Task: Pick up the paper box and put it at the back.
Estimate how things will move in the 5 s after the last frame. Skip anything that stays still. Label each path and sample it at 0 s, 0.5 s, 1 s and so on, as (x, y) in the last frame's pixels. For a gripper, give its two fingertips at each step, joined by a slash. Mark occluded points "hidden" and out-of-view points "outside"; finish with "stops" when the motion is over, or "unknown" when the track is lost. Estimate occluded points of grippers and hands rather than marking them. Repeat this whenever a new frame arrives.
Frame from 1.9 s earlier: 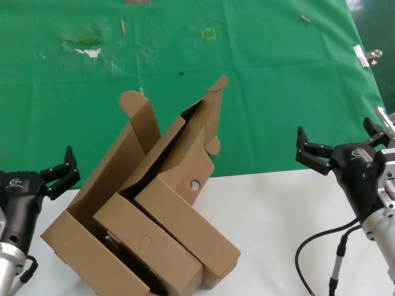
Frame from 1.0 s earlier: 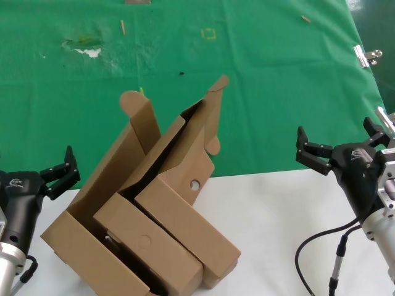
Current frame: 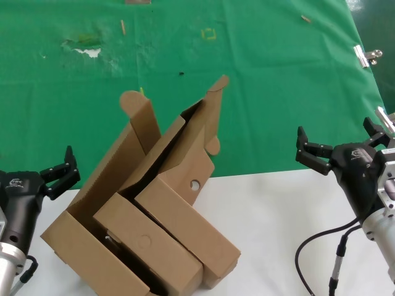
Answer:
brown cardboard box with open lid: (191, 194) (191, 194) (191, 194) (191, 194) (191, 194) (191, 194) (191, 194) (191, 194) (191, 194) (233, 160) (286, 117)
robot's left gripper: outside/(67, 150) outside/(67, 150) outside/(67, 150) outside/(67, 150) outside/(66, 150) (0, 149)/(63, 148) (15, 144)/(53, 143) (28, 142)/(42, 141) (32, 141)/(37, 141) stops
robot's right gripper: (302, 130)/(367, 121) (302, 130)/(367, 121) (302, 130)/(367, 121) (302, 130)/(367, 121) (307, 119)/(375, 106) (281, 177)/(327, 121) (255, 271)/(265, 203) outside/(246, 236) outside/(225, 249) (219, 283)/(221, 262) (252, 214)/(253, 209)

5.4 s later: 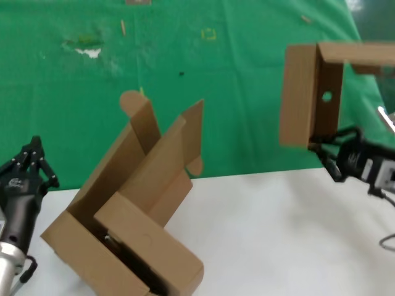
brown cardboard box with open lid: (328, 83) (323, 80) (311, 78) (280, 85) (269, 94) (261, 101) (255, 94) (255, 82) (257, 94) stops
robot's right gripper: (304, 144)/(305, 140) (332, 146)/(332, 143) (328, 157)/(327, 154) (301, 162)/(300, 159) (306, 166)/(305, 163) (286, 163)/(285, 160) (280, 151)/(278, 137) (293, 63)/(300, 25) (337, 86)/(348, 34) (321, 141)/(324, 88) (322, 145)/(322, 91)

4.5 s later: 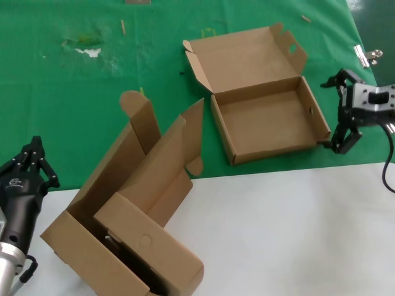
robot's left gripper: (33, 141)/(37, 141) (33, 141)/(37, 141) (33, 141)/(37, 141) (33, 141)/(37, 141) (33, 141)/(37, 141) (33, 141)/(37, 141) (33, 141)/(37, 141) (33, 141)/(37, 141) (32, 141)/(38, 141) (26, 142)/(43, 142) (15, 144)/(53, 144)
robot's right gripper: (321, 141)/(324, 88) (322, 145)/(322, 91) (318, 137)/(319, 83) (313, 133)/(312, 80) (315, 134)/(311, 81) (314, 144)/(308, 92) (314, 148)/(307, 95) (299, 71)/(318, 10) (305, 50)/outside (286, 69)/(323, 12) (275, 86)/(320, 39)

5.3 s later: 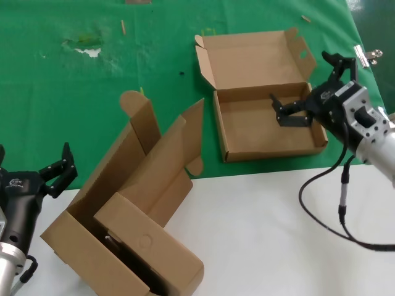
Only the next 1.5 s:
robot's left gripper: (6, 147)/(60, 146) outside/(66, 149) stops
robot's right gripper: (273, 96)/(323, 56) (279, 112)/(337, 85) (295, 127)/(358, 114) (297, 128)/(360, 116)

